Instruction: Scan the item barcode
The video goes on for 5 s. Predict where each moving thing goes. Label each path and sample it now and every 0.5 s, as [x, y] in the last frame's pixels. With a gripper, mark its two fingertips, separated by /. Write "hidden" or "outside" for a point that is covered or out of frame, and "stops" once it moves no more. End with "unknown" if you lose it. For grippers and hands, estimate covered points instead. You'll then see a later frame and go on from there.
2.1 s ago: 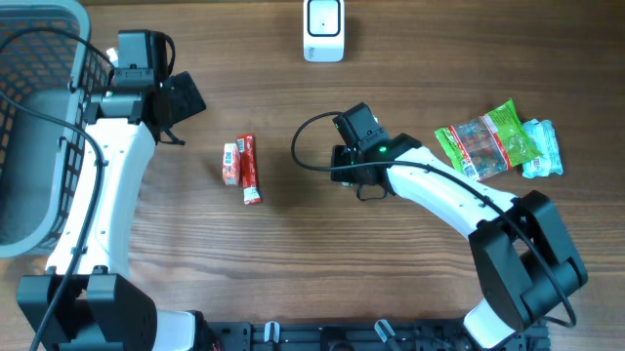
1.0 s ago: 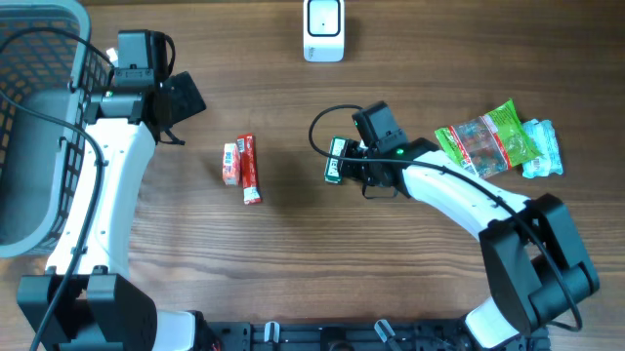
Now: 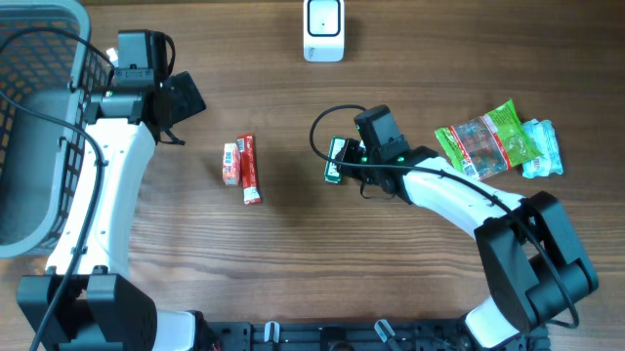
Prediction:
small green and white box: [337, 160] [335, 160] [334, 159] [332, 159] [330, 159] hidden hidden [361, 164] [358, 163] [355, 163] [353, 163]
robot's right gripper: [337, 158]/[347, 162] [335, 161]/[341, 164] [340, 161]/[341, 161] [317, 169]/[344, 173] [319, 174]/[349, 175] [335, 156]/[362, 150] [349, 159]/[382, 151] [346, 152]/[374, 159] [342, 130]/[364, 132] [337, 146]/[381, 149] [338, 171]/[363, 173]

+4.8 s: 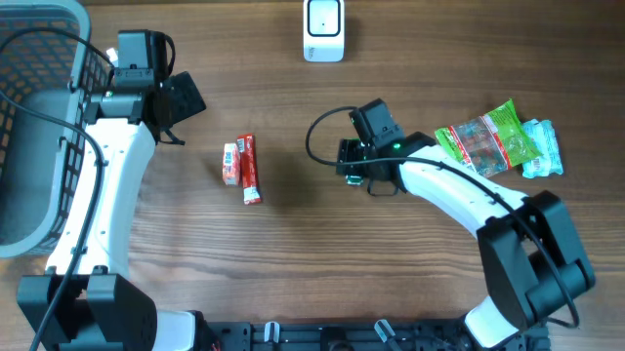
robot's right gripper: [341, 161]/[370, 164] [341, 177]/[367, 178] [345, 175]/[370, 174] [345, 174]/[374, 169] [355, 183]/[387, 178] [348, 182]/[391, 172] [351, 183]/[379, 176] [346, 172]/[371, 166] [353, 173]/[375, 169] [356, 176]/[378, 172] [355, 173]/[372, 170]

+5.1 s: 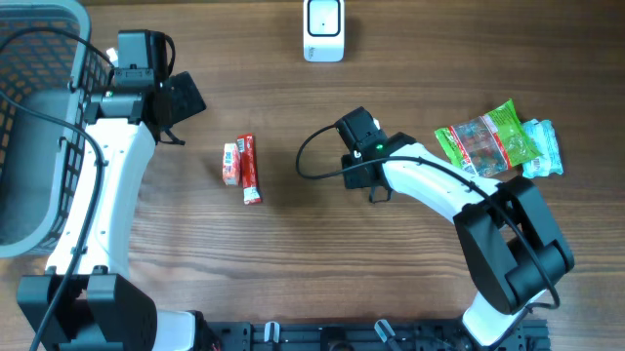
small green and white box: hidden hidden hidden [383, 99] [370, 31] [353, 13] hidden hidden hidden hidden hidden
robot's right gripper: [354, 172]/[371, 170] [357, 173]/[369, 171] [374, 152]/[383, 150] [385, 114]/[398, 111] [370, 48]/[381, 45] [356, 29]/[365, 25] [342, 13]/[349, 6] [343, 13]/[347, 5] [353, 6]/outside [357, 27]/[363, 19] [380, 104]/[389, 100]

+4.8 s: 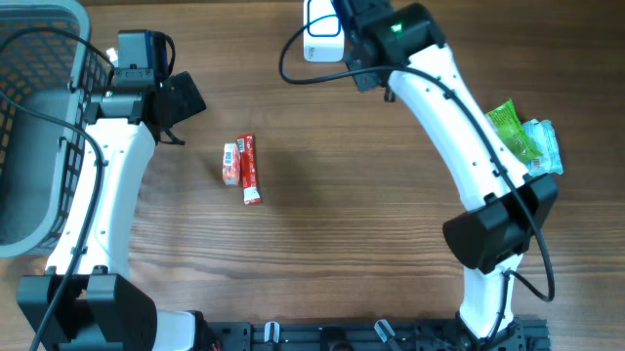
small green and white box: hidden [392, 136] [395, 140] [398, 143] [398, 143] [398, 143] [399, 144] [427, 145] [445, 146] hidden [445, 146]
robot's right gripper: [377, 70]/[388, 64] [390, 147]/[398, 145] [381, 143]/[415, 136] [401, 146]/[402, 146] [396, 149]/[397, 149] [378, 126]/[410, 122] [382, 134]/[404, 131] [432, 139]/[454, 138] [393, 127]/[434, 125] [325, 135]/[355, 137] [251, 174]/[275, 168]

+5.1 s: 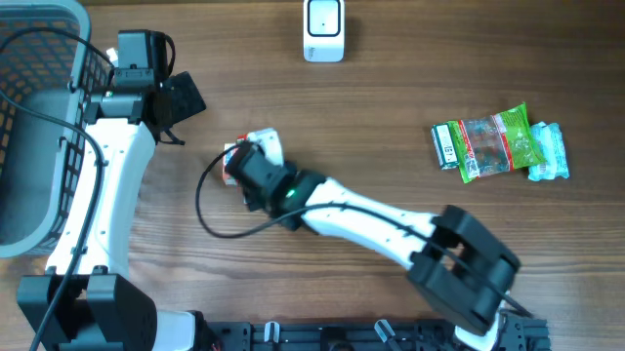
long red stick packet: [249, 169] [249, 169] [248, 168] [261, 166] [295, 162] [345, 157] [375, 154] [373, 153] [377, 154] [379, 152] [384, 150]
robot's right gripper: [247, 180]/[270, 173] [240, 186]/[255, 180] [246, 187]/[252, 185] [249, 187]/[253, 185] [329, 170]/[331, 169] [373, 171]/[386, 164] [377, 168]/[382, 164] [373, 169]/[373, 169] [373, 176]/[375, 176] [376, 146]/[379, 145] [377, 170]/[377, 170]

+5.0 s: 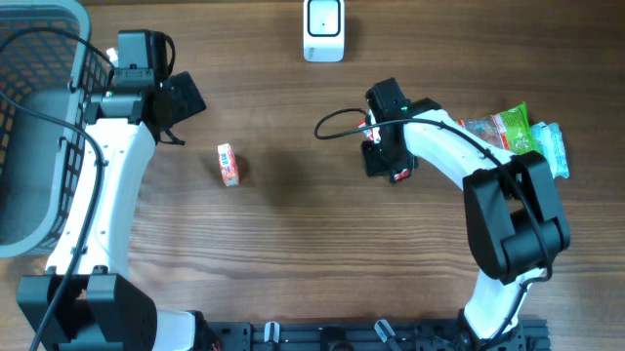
long red stick packet: [384, 150] [384, 149] [383, 149] [382, 149] [387, 148] [395, 146] [398, 134] [405, 129] [413, 106] [413, 87] [396, 19]
robot's right gripper: [377, 170]/[377, 170] [399, 156]/[418, 153] [396, 163]/[408, 161] [394, 167]/[407, 165] [394, 167]/[405, 165] [402, 168]/[404, 168] [407, 154]/[408, 153] [413, 153]/[414, 153] [423, 135]/[424, 135] [426, 128]/[428, 127] [420, 45]/[422, 44]

